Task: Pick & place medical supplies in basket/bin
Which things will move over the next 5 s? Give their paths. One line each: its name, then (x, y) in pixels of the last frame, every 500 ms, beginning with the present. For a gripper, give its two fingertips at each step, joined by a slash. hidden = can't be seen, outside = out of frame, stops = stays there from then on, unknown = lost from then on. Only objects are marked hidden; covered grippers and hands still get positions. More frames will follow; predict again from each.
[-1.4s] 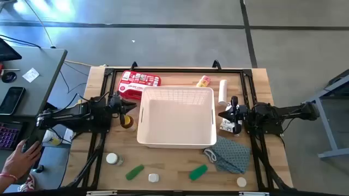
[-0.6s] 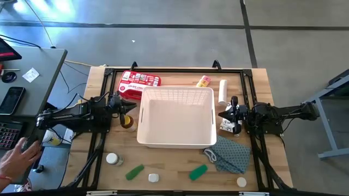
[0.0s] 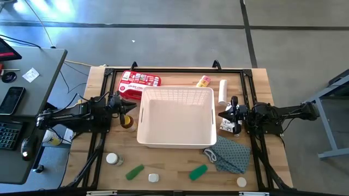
robot's left gripper: (136, 103)/(137, 106) (136, 103)/(137, 106) (136, 103)/(137, 106) (136, 103)/(137, 106) (136, 103)/(137, 106) (136, 103)/(137, 106) (136, 103)/(137, 106) (136, 102)/(137, 105) (131, 95)/(130, 95) (131, 93)/(129, 93) (127, 89)/(129, 90)
robot's right gripper: (218, 115)/(218, 115) (218, 115)/(218, 115) (218, 115)/(218, 115) (218, 115)/(218, 115) (218, 115)/(218, 115) (218, 115)/(218, 115) (218, 110)/(218, 110) (219, 108)/(219, 107) (229, 90)/(229, 89) (239, 71)/(239, 71) (252, 60)/(252, 60)

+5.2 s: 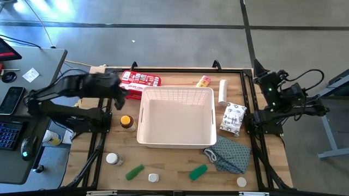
red first aid kit: (139, 86) (139, 86) (139, 86) (139, 86) (136, 85) (129, 77) (124, 59) (144, 64) (165, 86) (170, 103) (169, 111)
robot's left gripper: (129, 91)/(131, 94) (129, 92)/(130, 96) (131, 92)/(132, 100) (135, 93)/(135, 100) (131, 97)/(131, 100) (129, 93)/(130, 95) (123, 71)/(124, 73) (141, 77)/(142, 81) (167, 104)/(167, 108) (169, 120)/(169, 123) (165, 122)/(165, 125)
robot's right gripper: (253, 60)/(253, 60) (254, 60)/(254, 60) (248, 62)/(248, 62) (242, 66)/(243, 66) (240, 68)/(240, 67) (241, 67)/(242, 67) (242, 67)/(243, 67) (243, 67)/(243, 67) (243, 66)/(244, 66) (250, 65)/(250, 65) (248, 67)/(248, 67)

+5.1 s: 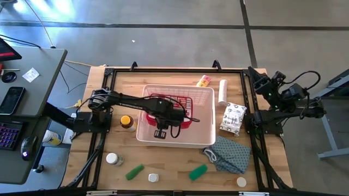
white gauze roll: (222, 92) (222, 92) (222, 92) (222, 92) (222, 92) (222, 92) (222, 92) (222, 92) (226, 78) (230, 65) (203, 82)
robot's left gripper: (166, 122)/(165, 125) (168, 121)/(168, 127) (171, 114)/(170, 120) (168, 94)/(168, 98) (157, 80)/(157, 82) (144, 74)/(145, 76) (137, 78)/(137, 80) (131, 79)/(132, 81) (133, 75)/(134, 77) (131, 64)/(133, 66) (125, 61)/(127, 63)
robot's right gripper: (247, 67)/(247, 67) (242, 72)/(242, 72) (226, 83)/(226, 83) (226, 72)/(226, 72) (229, 80)/(230, 80) (222, 84)/(230, 85) (219, 91)/(227, 91) (219, 94)/(225, 94) (221, 91)/(224, 91) (228, 69)/(229, 71) (195, 86)/(199, 87)

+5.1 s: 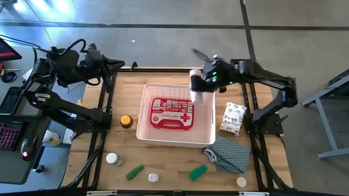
white gauze roll: (196, 87) (199, 114) (199, 120) (200, 125) (200, 131) stops
robot's left gripper: (124, 61)/(126, 63) (125, 66)/(126, 69) (122, 68)/(123, 71) (122, 69)/(123, 71) (123, 67)/(123, 70) (125, 66)/(126, 69) (123, 92)/(123, 94) (121, 128)/(121, 129) (127, 148)/(130, 157) (130, 159)/(133, 171) (131, 167)/(135, 176)
robot's right gripper: (192, 91)/(196, 92) (196, 113)/(201, 112) (199, 115)/(207, 115) (197, 114)/(207, 113) (195, 114)/(204, 113) (207, 101)/(214, 100) (214, 107)/(219, 104) (216, 110)/(218, 105) (221, 118)/(223, 113) (224, 140)/(225, 136) (212, 163)/(211, 157)

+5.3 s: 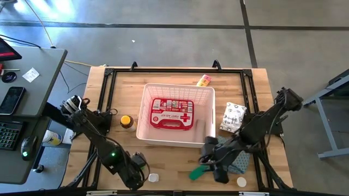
teal bandage roll: (198, 172) (198, 172) (198, 172) (198, 172) (197, 173) (190, 173) (181, 157) (189, 134) (196, 112) (196, 111) (200, 111)
robot's left gripper: (135, 172)/(139, 181) (139, 178)/(143, 186) (149, 180)/(151, 189) (147, 185)/(149, 193) (147, 185)/(149, 193) (147, 182)/(150, 190) (157, 151)/(157, 162) (158, 129)/(160, 138) (157, 111)/(160, 119) (156, 98)/(158, 106) (149, 98)/(149, 106)
robot's right gripper: (202, 171)/(200, 165) (196, 181)/(194, 174) (198, 183)/(196, 175) (201, 177)/(197, 166) (203, 173)/(200, 165) (198, 180)/(197, 177) (188, 150)/(188, 147) (199, 116)/(198, 113) (203, 106)/(201, 104) (204, 105)/(201, 102) (205, 105)/(200, 98)

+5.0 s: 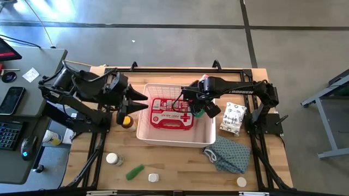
green bandage roll: (135, 172) (135, 172) (135, 172) (135, 172) (135, 172) hidden hidden hidden (144, 165) (180, 133) hidden
robot's left gripper: (149, 98)/(149, 106) (141, 95)/(141, 104) (128, 109)/(128, 117) (122, 134)/(123, 144) (131, 162)/(134, 170) (130, 168)/(135, 177) (130, 165)/(136, 175) (137, 167)/(141, 172) (146, 163)/(148, 167) (184, 129)/(185, 134) (195, 96)/(198, 99)
robot's right gripper: (205, 105)/(200, 98) (196, 99)/(195, 90) (174, 109)/(179, 102) (176, 131)/(181, 125) (196, 156)/(199, 148) (210, 167)/(211, 160) (213, 170)/(215, 163) (216, 168)/(217, 161) (221, 169)/(222, 162) (220, 148)/(222, 142) (214, 122)/(217, 118)

